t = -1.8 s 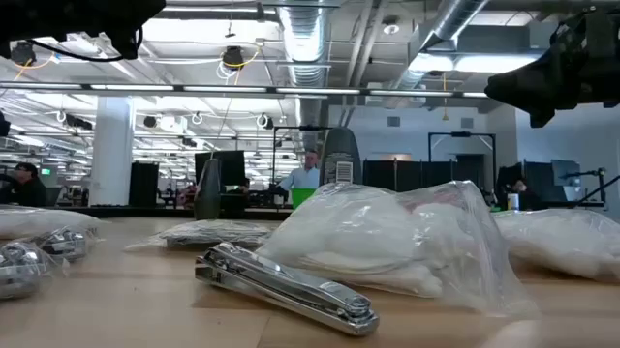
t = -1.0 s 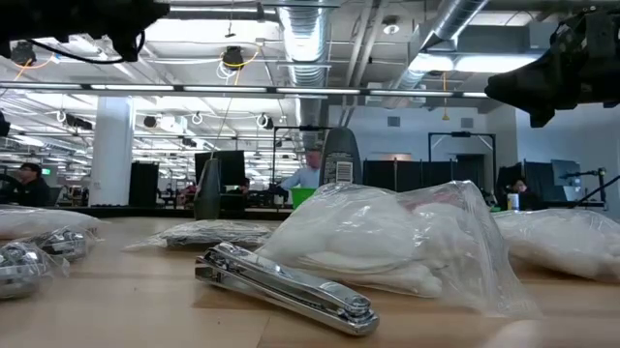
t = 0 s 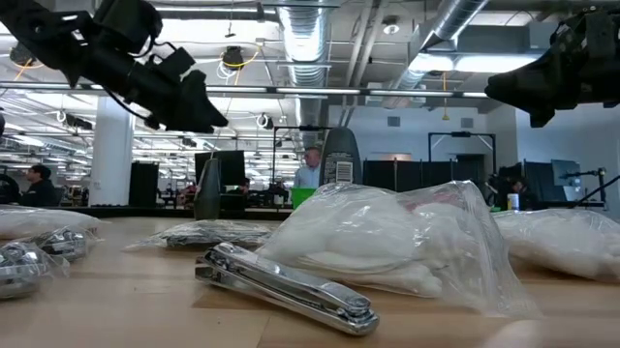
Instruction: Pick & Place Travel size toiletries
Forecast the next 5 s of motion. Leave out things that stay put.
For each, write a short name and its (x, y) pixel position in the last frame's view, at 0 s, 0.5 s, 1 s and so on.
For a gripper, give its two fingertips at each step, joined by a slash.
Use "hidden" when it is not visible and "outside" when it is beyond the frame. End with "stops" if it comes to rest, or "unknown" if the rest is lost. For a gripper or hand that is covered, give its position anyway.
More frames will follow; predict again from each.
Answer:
dark gray toiletry bottle: (207, 190) (207, 190) (207, 190) (208, 190) (212, 189) (226, 167) (256, 116) (298, 100) (319, 86) stops
robot's left gripper: (215, 132)/(228, 127) (214, 157)/(229, 155) (212, 180)/(226, 182) (213, 194)/(227, 198) (215, 196)/(226, 198) (229, 167)/(238, 165) (263, 119)/(270, 111) (311, 107)/(316, 96) (331, 91)/(336, 79) stops
robot's right gripper: (486, 83)/(484, 90) (486, 83)/(484, 90) (486, 83)/(484, 90) (486, 83)/(484, 90) (486, 83)/(484, 90) (486, 83)/(484, 90) (485, 76)/(483, 84) (475, 65)/(473, 74) (423, 60)/(423, 67) (362, 88)/(364, 95) (328, 90)/(333, 104)

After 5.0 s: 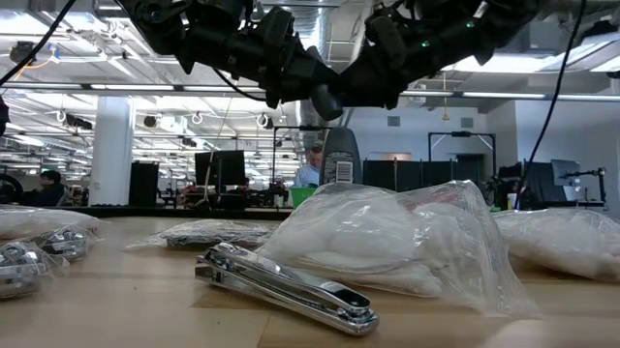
dark gray toiletry bottle: (323, 83) (323, 83) (322, 84) (324, 85) (333, 92) (360, 125) (386, 150) (400, 165) hidden hidden hidden
robot's left gripper: (331, 91)/(336, 79) (331, 91)/(336, 79) (331, 92)/(336, 79) (330, 92)/(336, 78) (313, 89)/(320, 78) (299, 84)/(305, 73) stops
robot's right gripper: (328, 90)/(333, 104) (308, 99)/(315, 111) (307, 102)/(313, 111) (310, 107)/(314, 116) (321, 113)/(325, 121) (357, 148)/(362, 153) (387, 173)/(393, 175) (406, 189)/(410, 189) (407, 203)/(412, 203) (403, 211)/(411, 211) (396, 204)/(403, 204)

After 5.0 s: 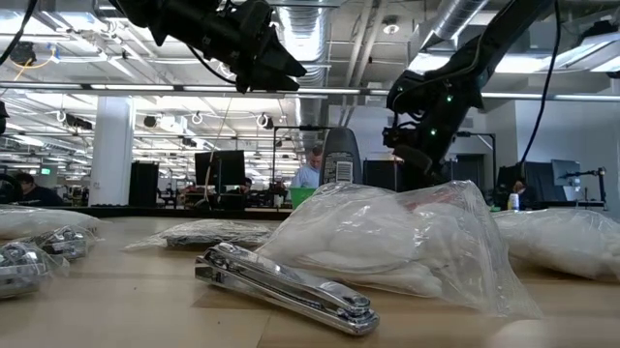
gray bottle with barcode: (340, 182) (340, 182) (340, 182) (340, 182) (340, 182) (340, 182) (338, 181) (343, 167) (366, 139) (381, 129) (389, 131)
robot's right gripper: (396, 204)/(403, 204) (384, 181)/(387, 183) (370, 105)/(368, 118) (370, 83)/(364, 103) (349, 111)/(347, 129) (334, 158)/(335, 171) (329, 159)/(330, 167) (327, 157)/(328, 163) (354, 112)/(353, 119) (381, 101)/(383, 105) (382, 116)/(386, 119)

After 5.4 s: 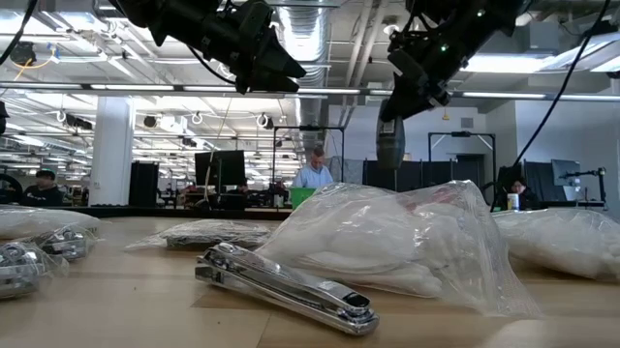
gray bottle with barcode: (390, 136) (386, 153) (381, 171) (382, 179) hidden hidden hidden hidden hidden hidden hidden
robot's right gripper: (382, 121)/(387, 123) (370, 149)/(375, 149) (371, 158)/(376, 159) (375, 166)/(380, 167) (372, 165)/(377, 166) (371, 165)/(379, 166) (368, 160)/(375, 162) (406, 157)/(407, 161) (434, 164)/(432, 168) (452, 171)/(448, 175) (467, 220)/(462, 220)

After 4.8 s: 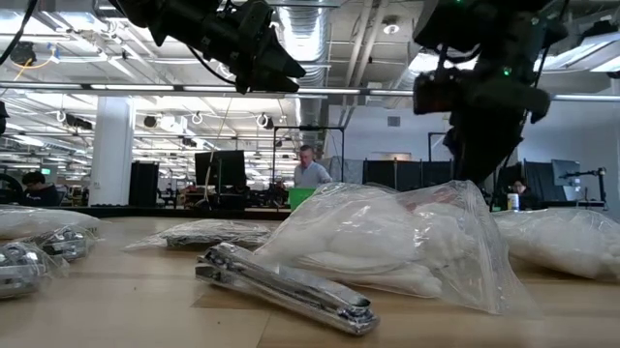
clear bag of cotton balls: hidden (535, 226) (534, 224) (533, 219) (517, 200) (479, 160) (428, 128) (397, 114) (372, 91) (371, 84) (372, 84)
robot's left gripper: (298, 88)/(305, 76) (298, 88)/(305, 76) (298, 88)/(305, 76) (298, 88)/(305, 76) (298, 88)/(305, 76) (298, 88)/(305, 76) (306, 74)/(311, 58) (307, 71)/(313, 53) (328, 71)/(334, 48) (338, 73)/(345, 48) (336, 72)/(345, 48)
robot's right gripper: (461, 198)/(456, 200) (473, 243)/(467, 240) (473, 241)/(470, 240) (473, 241)/(472, 241) (458, 217)/(458, 217) (433, 163)/(433, 163) (391, 123)/(391, 123) (372, 109)/(372, 109) (360, 82)/(360, 82) (361, 75)/(361, 75) (362, 72)/(362, 72)

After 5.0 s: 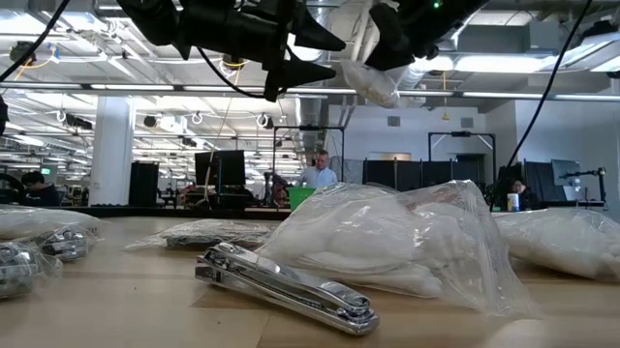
clear bag of cotton balls: (372, 84) (368, 78) (368, 78) (368, 78) (367, 78) (366, 82) (363, 95) (349, 119) (331, 146) (321, 159) (319, 164)
robot's left gripper: (336, 72)/(345, 48) (337, 66)/(346, 41) (340, 66)/(350, 42) (350, 74)/(359, 53) (354, 64)/(355, 64) (354, 68)/(354, 68) (352, 79)/(352, 79) (335, 122)/(335, 122) (326, 136)/(326, 136) (319, 145)/(319, 145) (314, 152)/(314, 152)
robot's right gripper: (362, 72)/(362, 72) (359, 66)/(359, 66) (360, 67)/(360, 67) (359, 66)/(359, 66) (360, 66)/(360, 66) (363, 68)/(364, 69) (361, 69)/(373, 69) stops

